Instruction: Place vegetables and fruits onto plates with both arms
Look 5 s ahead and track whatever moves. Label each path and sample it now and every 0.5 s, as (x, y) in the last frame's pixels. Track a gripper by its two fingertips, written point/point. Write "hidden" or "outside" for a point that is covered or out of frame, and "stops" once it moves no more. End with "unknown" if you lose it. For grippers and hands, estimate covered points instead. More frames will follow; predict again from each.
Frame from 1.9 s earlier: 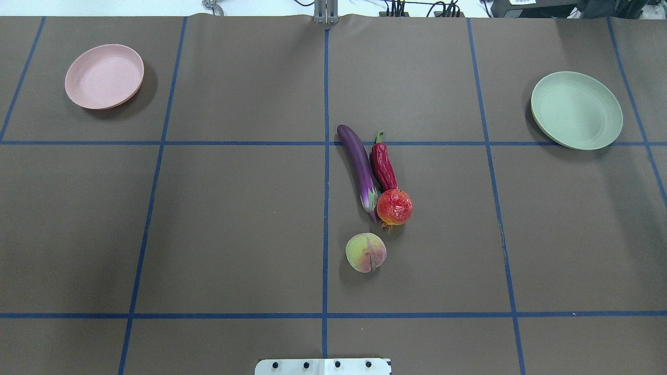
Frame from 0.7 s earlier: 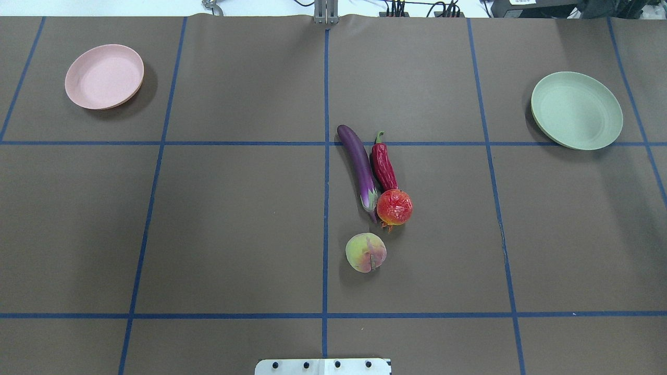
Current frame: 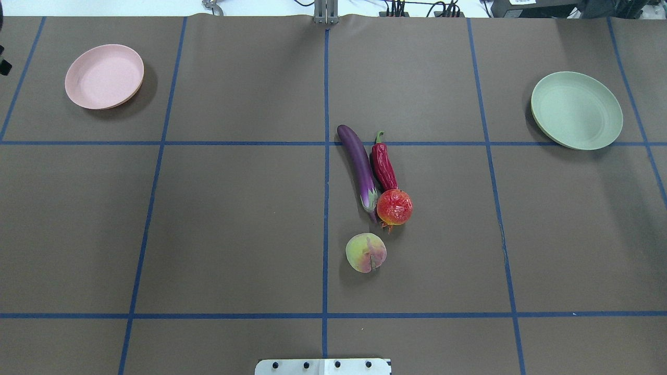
purple eggplant: (361, 171) (361, 171) (361, 171) (361, 171) (361, 171) (361, 171) (361, 171) (360, 171) (358, 171) (354, 170) (343, 154)
robot's left gripper: outside/(14, 72) (87, 80)/(129, 88) (200, 105)/(243, 105) (286, 112)/(325, 106) (304, 119)/(341, 111) (320, 131)/(355, 121) (327, 143)/(360, 134) (331, 145)/(358, 137) (340, 146)/(358, 141) (340, 147)/(355, 144) (334, 129)/(349, 126)

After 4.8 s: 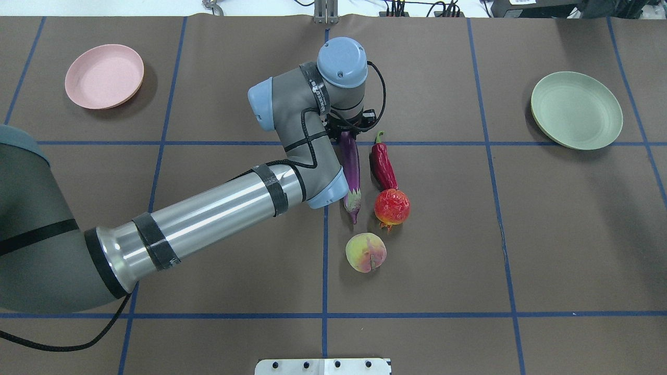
purple eggplant: (351, 169) (329, 128) (307, 88) (241, 60) (170, 42) (116, 41) (104, 53) (102, 68) (98, 79) (88, 79) (95, 76)
robot's left gripper: (338, 139)/(352, 136) (326, 108)/(341, 104) (296, 65)/(312, 60) (243, 42)/(259, 37) (147, 15)/(164, 12) (98, 19)/(114, 17) (84, 26)/(100, 25) (93, 45)/(109, 45) (84, 53)/(100, 53) (74, 54)/(94, 54) (55, 45)/(95, 45)
robot's right gripper: outside outside (585, 81)/(623, 81) (506, 108)/(547, 109) (454, 141)/(495, 143) (420, 168)/(460, 171) (406, 188)/(446, 189) (399, 197)/(438, 198) (398, 198)/(437, 198) (398, 198)/(437, 199) (393, 204)/(432, 204)

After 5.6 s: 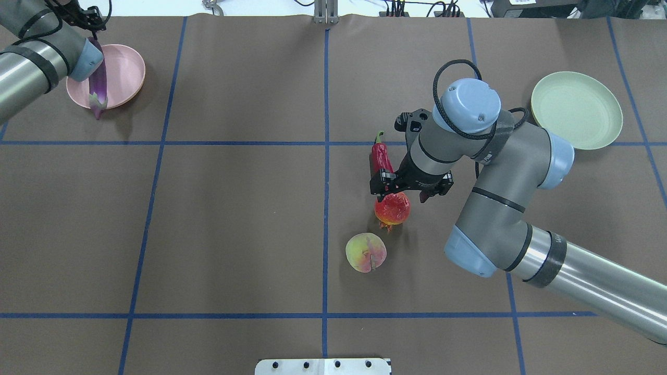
red pomegranate: (392, 207) (392, 207) (392, 207) (392, 207) (390, 206) (394, 190) (426, 163) (481, 135) (535, 106) (573, 88) (592, 81)
robot's left gripper: (53, 38)/(94, 37) (52, 36)/(93, 35) (51, 34)/(91, 33) (50, 31)/(91, 30) (48, 23)/(90, 23) (84, 23)/(125, 22) (162, 39)/(202, 34) (261, 79)/(300, 68) (329, 136)/(368, 125) (349, 158)/(386, 148) (355, 163)/(392, 155)
robot's right gripper: (382, 200)/(421, 200) (378, 200)/(416, 200) (377, 206)/(415, 206) (376, 207)/(414, 206) (373, 206)/(408, 206) (376, 190)/(408, 191) (400, 153)/(435, 157) (448, 118)/(484, 121) (517, 101)/(552, 97) (564, 90)/(597, 85) (578, 83)/(608, 79)

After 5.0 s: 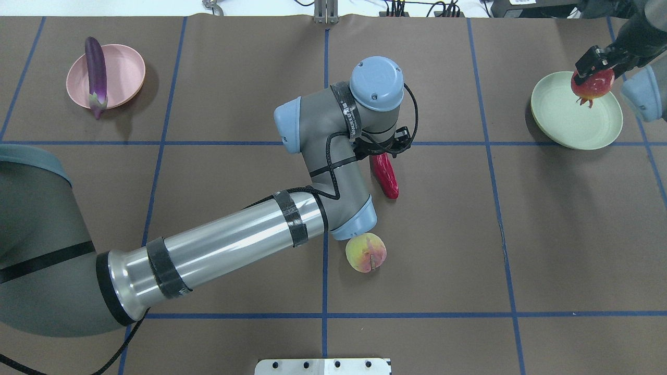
red chili pepper: (384, 168) (384, 168) (384, 168) (384, 167) (387, 147) (390, 128) (388, 104) (373, 79) (296, 45) (219, 13) (150, 7)
red pomegranate: (592, 81) (595, 80) (599, 78) (601, 80) (601, 88) (600, 96) (595, 104) (598, 95) hidden hidden hidden
robot's left gripper: (355, 163)/(392, 155) (358, 168)/(394, 160) (362, 169)/(397, 161) (367, 172)/(396, 165) (381, 168)/(394, 165) (387, 136)/(400, 132) (380, 113)/(394, 108) (360, 83)/(374, 78) (290, 40)/(304, 36) (207, 12)/(222, 10) (132, 4)/(147, 1)
robot's right gripper: (578, 83)/(608, 79) (583, 81)/(613, 77) (585, 80)/(615, 76) (587, 82)/(617, 77) (590, 86)/(619, 81) (588, 97)/(617, 91) (586, 104)/(616, 97) (582, 100)/(618, 91) (567, 88)/(604, 82) (507, 93)/(544, 95) (431, 133)/(469, 139)

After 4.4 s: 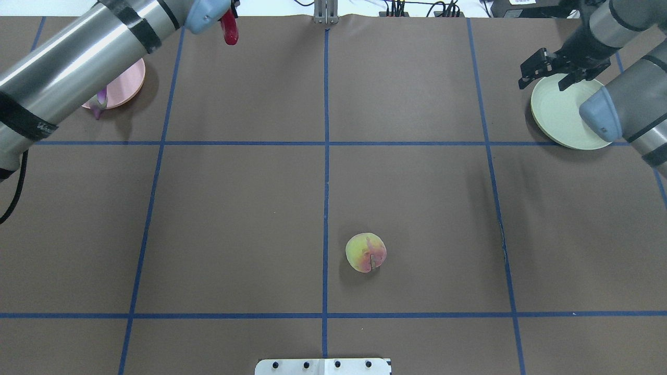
red chili pepper: (226, 14) (157, 8) (115, 10) (111, 24) (122, 45) (119, 53) stops
robot's left gripper: (216, 17)/(231, 14) (138, 3)/outside (104, 18)/(118, 14) (96, 28)/(109, 24) (117, 54)/(129, 50) (107, 60)/(119, 56) (91, 49)/(116, 43) (77, 40)/(115, 31) (76, 36)/(113, 26) stops
robot's right gripper: (517, 89)/(554, 91) (438, 129)/(476, 134) (383, 169)/(423, 177) (359, 201)/(399, 207) (357, 209)/(397, 214) (356, 209)/(397, 215) (355, 212)/(395, 217) (347, 231)/(387, 236) (348, 243)/(388, 246) (347, 249)/(387, 252) (347, 251)/(384, 254)

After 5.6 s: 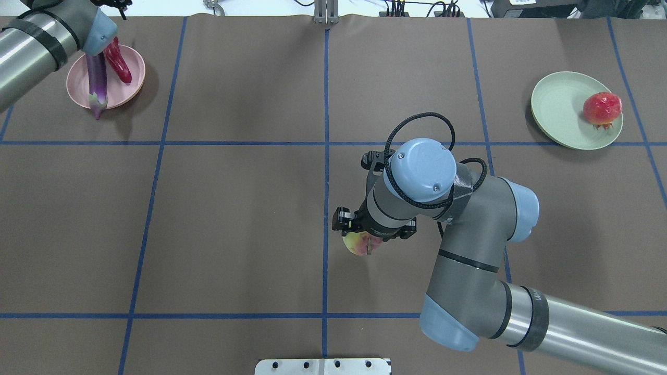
green-pink peach: (363, 235) (391, 184) (441, 142) (493, 120) (522, 107) (544, 95) (550, 93) stops
robot's left gripper: (86, 27)/(124, 18) (98, 23)/(138, 13) (75, 51)/(116, 44) (26, 71)/(70, 68) (13, 68)/(58, 63) (4, 57)/(51, 52) outside/(32, 51) outside/(28, 54) outside/(22, 64) outside outside
robot's right gripper: (347, 231)/(383, 236) (374, 180)/(411, 183) (425, 142)/(461, 141) (475, 124)/(511, 118) (507, 110)/(542, 102) (534, 99)/(566, 90) (558, 100)/(589, 91) (558, 103)/(590, 93) (571, 91)/(608, 83) (621, 101)/(662, 96) (664, 110)/outside

